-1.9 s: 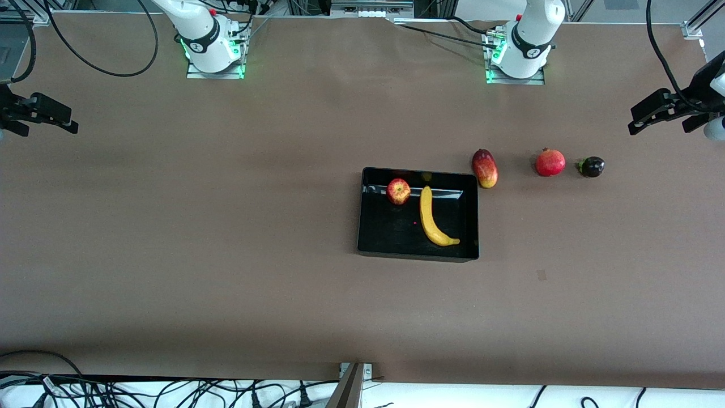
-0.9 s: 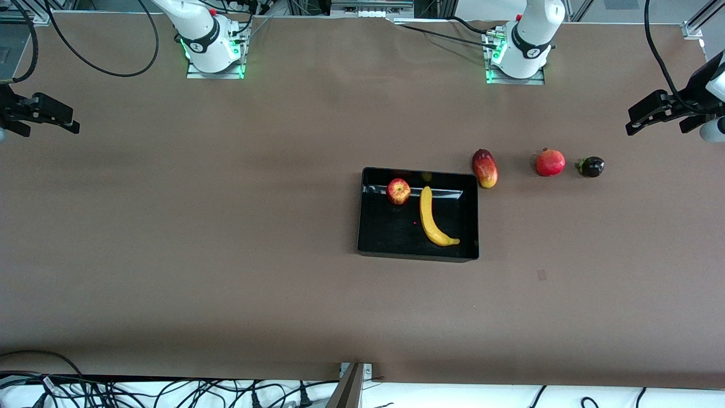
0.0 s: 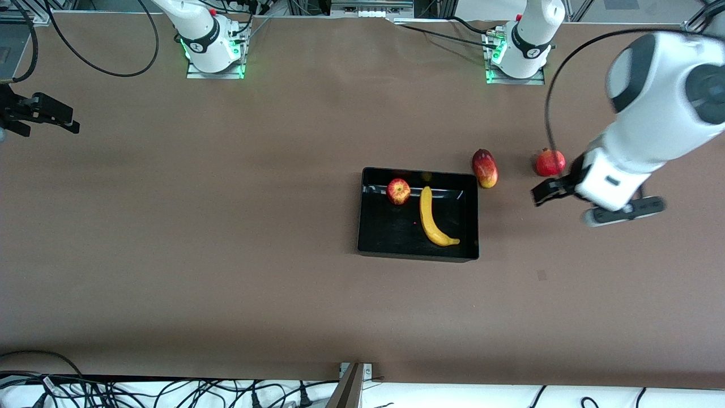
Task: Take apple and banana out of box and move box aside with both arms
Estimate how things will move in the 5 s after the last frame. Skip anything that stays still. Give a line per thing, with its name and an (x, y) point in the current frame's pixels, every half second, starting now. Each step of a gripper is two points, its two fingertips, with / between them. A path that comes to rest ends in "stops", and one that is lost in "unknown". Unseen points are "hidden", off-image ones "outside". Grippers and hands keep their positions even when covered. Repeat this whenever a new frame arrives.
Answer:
red-yellow apple: (399, 190) (399, 190) (399, 190) hidden hidden hidden hidden hidden (511, 221) (554, 231) (553, 244)
robot's left gripper: (538, 202)/(577, 194) (458, 214)/(493, 204) (420, 206)/(452, 199) (396, 199)/(427, 194) (388, 199)/(417, 194) (385, 195)/(413, 190) (389, 195)/(409, 190) (402, 205)/(422, 199) (473, 220)/(496, 215) (549, 228)/(573, 228) (535, 245)/(557, 245)

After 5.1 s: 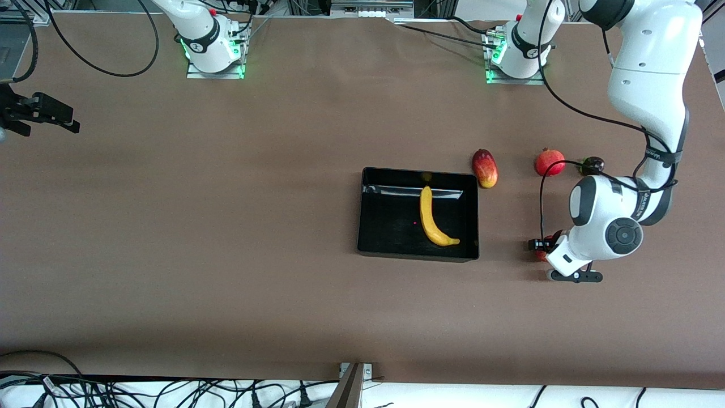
yellow banana: (433, 221) (433, 221) (433, 221) (433, 221) (433, 221) (433, 221) (433, 221) (435, 220) (440, 214) (462, 200) (549, 207)
robot's left gripper: (534, 247)/(555, 248) (533, 246)/(561, 248) (532, 233)/(567, 232) (463, 218)/(497, 215) (430, 223)/(462, 221) (417, 225)/(446, 222) (416, 222)/(443, 218) (424, 222)/(435, 221) (430, 217)/(442, 215) (448, 202)/(461, 200) (534, 206)/(548, 207)

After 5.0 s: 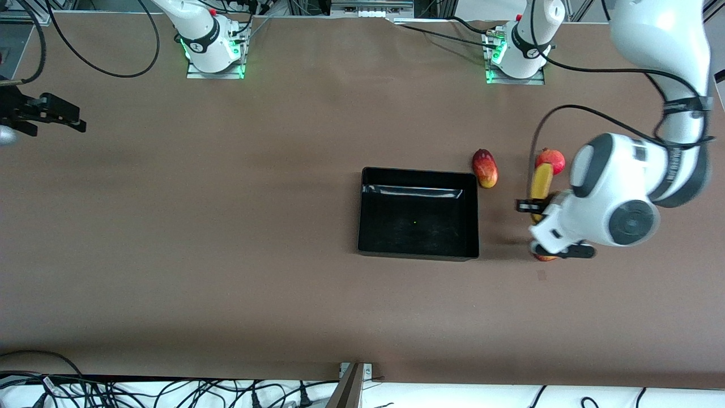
yellow banana: (544, 205) (608, 227) (606, 245) (595, 249) stops
black plastic box: (418, 214) (418, 214) (418, 214) (418, 214) (418, 214) (407, 212) (337, 225) (290, 218) (244, 211) (207, 205) (208, 205)
robot's left gripper: (527, 204)/(541, 205) (588, 226)/(601, 227) (590, 246)/(602, 247) (579, 252)/(588, 252) (574, 249)/(600, 251) (595, 219)/(631, 222) (607, 203)/(646, 207) (623, 168)/(668, 171) (628, 156)/(677, 160) (627, 151)/(675, 154) (621, 149)/(670, 151)
robot's right gripper: (40, 131)/(85, 128) (129, 158)/(168, 147) (252, 200)/(287, 196) (335, 207)/(367, 204) (357, 205)/(366, 204) (348, 209)/(350, 209) (271, 213)/(273, 213) (183, 211)/(185, 211) (147, 200)/(149, 200) (144, 196)/(153, 195) (91, 184)/(127, 181)

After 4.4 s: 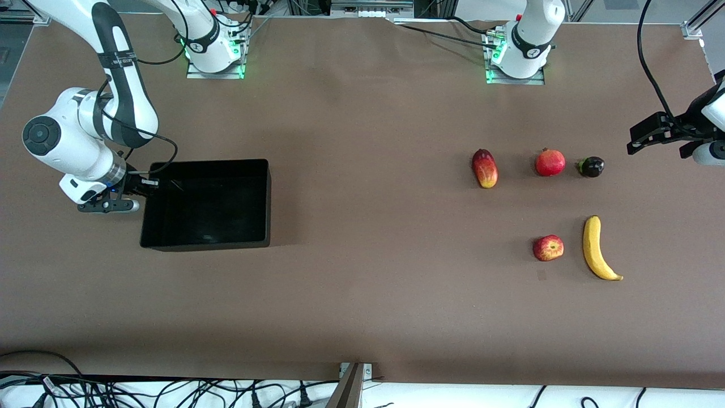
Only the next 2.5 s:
robot's right gripper: (148, 196)/(151, 196) (110, 187)/(138, 185) (42, 168)/(86, 165) (32, 161)/(80, 157) (39, 150)/(87, 148) (28, 129)/(78, 127)

